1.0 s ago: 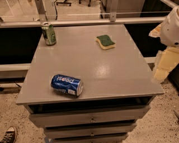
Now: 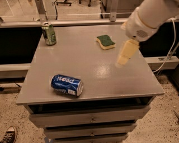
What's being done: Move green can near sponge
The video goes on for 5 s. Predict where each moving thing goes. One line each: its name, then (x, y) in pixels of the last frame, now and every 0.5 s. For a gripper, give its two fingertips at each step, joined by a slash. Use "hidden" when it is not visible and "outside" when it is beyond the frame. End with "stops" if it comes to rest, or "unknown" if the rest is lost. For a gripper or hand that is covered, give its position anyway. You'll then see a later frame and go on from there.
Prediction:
green soda can: (49, 34) (49, 34) (49, 34) (49, 34) (49, 34) (49, 34) (49, 34) (49, 34) (49, 34) (49, 34) (55, 30)
robot gripper with yellow fingers: (119, 66)/(121, 27) (100, 54)/(105, 19) (99, 54)/(105, 18) (81, 49)/(93, 18) (66, 44)/(78, 18) (56, 40)/(67, 18) (49, 39)/(60, 19) (44, 38)/(55, 20) (39, 38)/(51, 21) (40, 36)/(47, 27) (48, 31)/(52, 25)

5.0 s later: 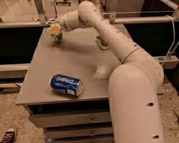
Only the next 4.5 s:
green soda can: (55, 30) (70, 23) (86, 19) (94, 23) (98, 26) (100, 28) stops
robot gripper with yellow fingers: (48, 31)/(52, 25) (62, 24)/(67, 19) (79, 20)/(82, 15) (88, 23)/(91, 18) (92, 26)/(95, 21) (94, 29)/(97, 23) (93, 31)/(98, 22) (94, 35)/(102, 21) (100, 38)/(114, 20) (109, 42)/(123, 20)

